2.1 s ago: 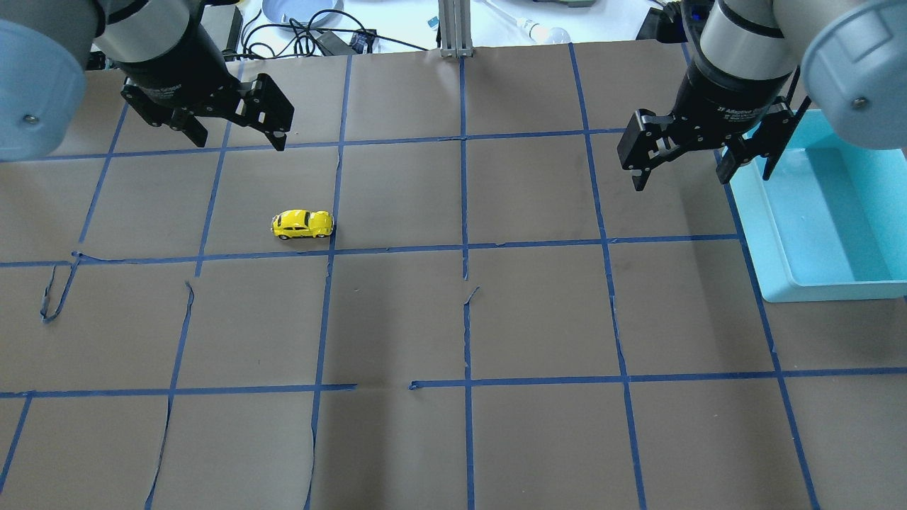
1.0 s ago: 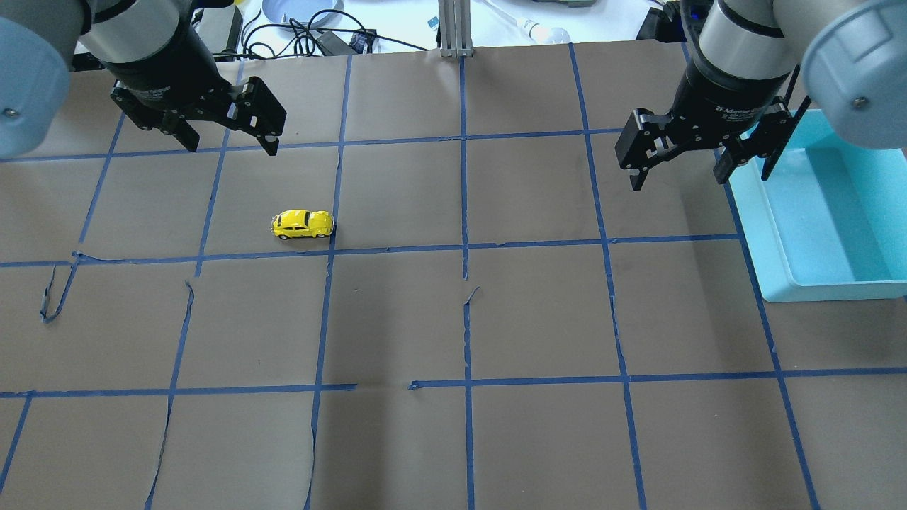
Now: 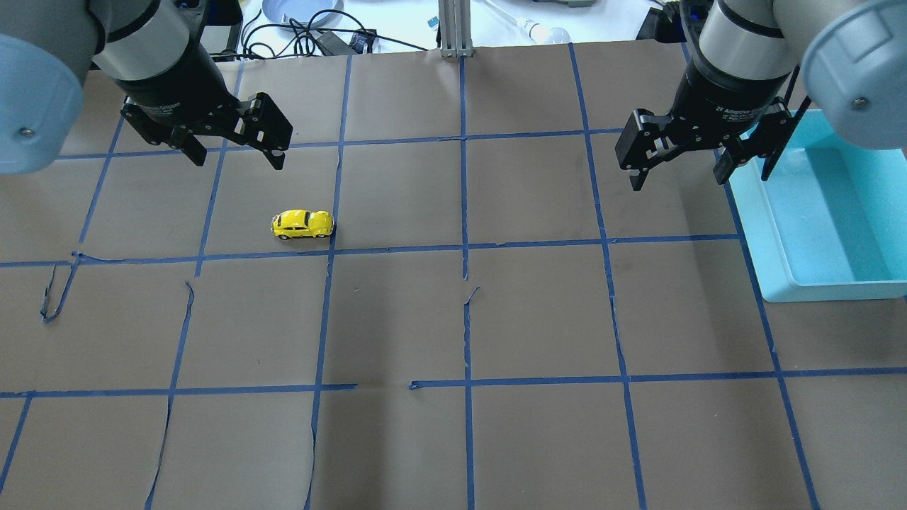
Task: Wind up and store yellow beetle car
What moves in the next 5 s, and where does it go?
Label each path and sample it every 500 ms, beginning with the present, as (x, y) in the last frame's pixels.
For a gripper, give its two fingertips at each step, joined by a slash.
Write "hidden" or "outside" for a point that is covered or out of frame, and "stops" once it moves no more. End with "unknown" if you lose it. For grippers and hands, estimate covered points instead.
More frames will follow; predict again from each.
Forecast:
robot's left gripper: (207, 161)/(279, 163) (208, 164)/(279, 166) (207, 163)/(279, 165) (223, 164)/(290, 169) (250, 197)/(309, 205) (264, 195)/(317, 209) (265, 176)/(306, 207) (280, 181)/(297, 225) (305, 183)/(305, 227) (301, 192)/(292, 234) (300, 194)/(297, 233)

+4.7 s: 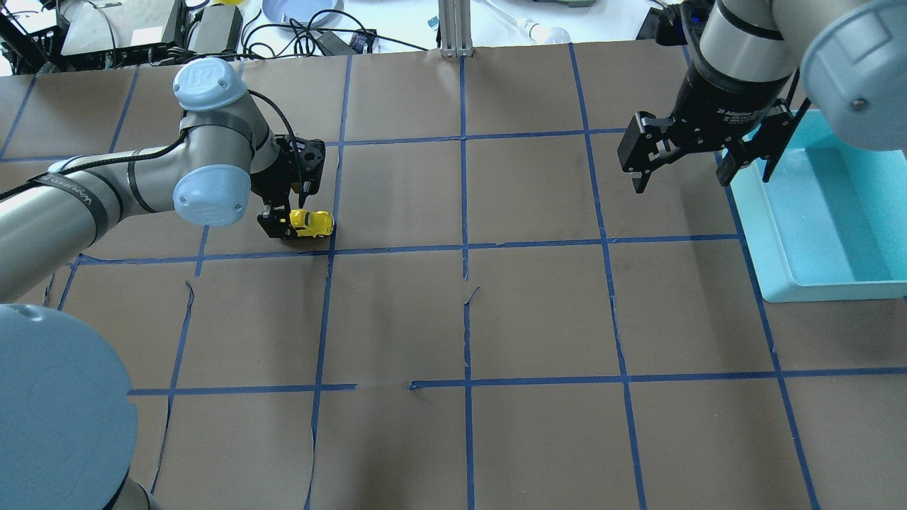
yellow toy beetle car: (302, 224) (302, 224) (302, 224) (302, 224) (302, 222) (300, 220) (291, 220) (262, 223) (242, 226) (232, 227) (230, 227)
robot's left gripper: (301, 194)/(293, 234) (301, 195)/(298, 233) (306, 197)/(298, 234) (303, 200)/(299, 235) (304, 205)/(300, 235) (303, 207)/(300, 227) (293, 210)/(291, 229) (262, 214)/(260, 233) (241, 217)/(239, 236) (233, 218)/(230, 237) (227, 216)/(224, 236)

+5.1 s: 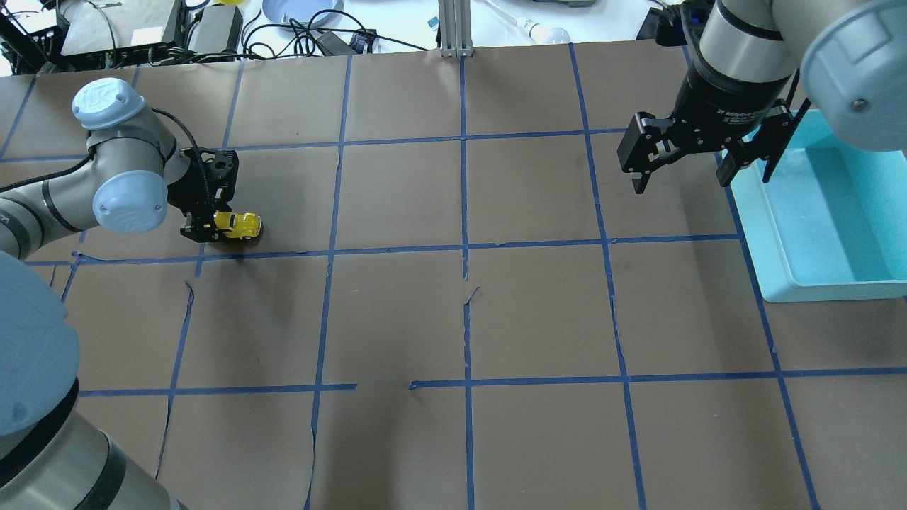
yellow toy beetle car: (230, 227) (323, 223) (500, 214) (689, 203) (697, 201) stops
robot's left gripper: (226, 215)/(223, 237) (224, 203)/(218, 241) (248, 189)/(247, 228) (289, 154)/(315, 189) (259, 132)/(315, 150) (190, 132)/(264, 139) (188, 124)/(262, 127) (195, 122)/(267, 128) stops
robot's right gripper: (641, 186)/(719, 180) (641, 187)/(718, 181) (641, 188)/(718, 181) (643, 187)/(719, 180) (655, 181)/(720, 159) (682, 179)/(717, 138) (706, 185)/(719, 142) (700, 189)/(703, 147) (698, 203)/(700, 163) (698, 209)/(700, 172) (697, 205)/(698, 186)

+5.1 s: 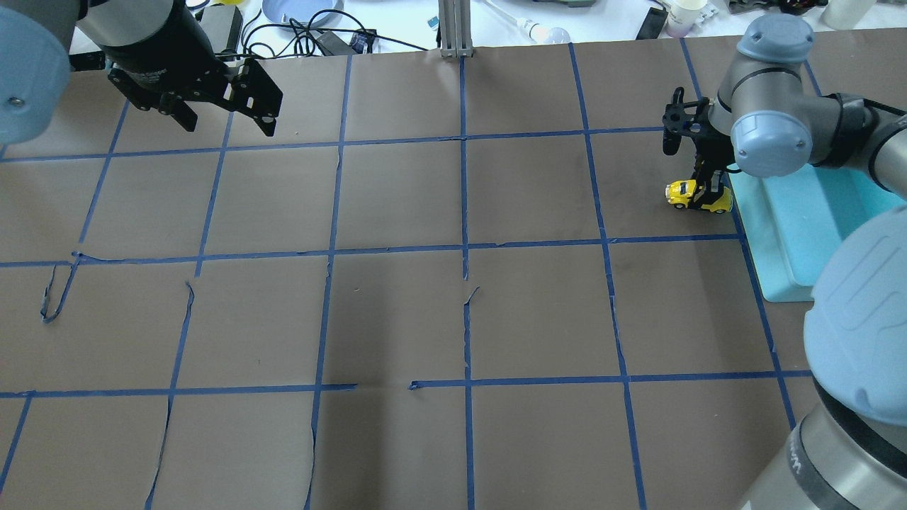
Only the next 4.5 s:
yellow toy beetle car: (699, 195) (701, 157) (783, 142) (816, 157) (816, 180) (809, 202) (802, 220) stops
robot's right gripper: (697, 203)/(697, 184) (695, 167)/(696, 145) (775, 144)/(773, 122) (832, 162)/(826, 141) (817, 193)/(812, 174) (823, 201)/(816, 168) (847, 182)/(858, 139) (840, 143)/outside (721, 124)/(798, 127) (647, 144)/(723, 151)

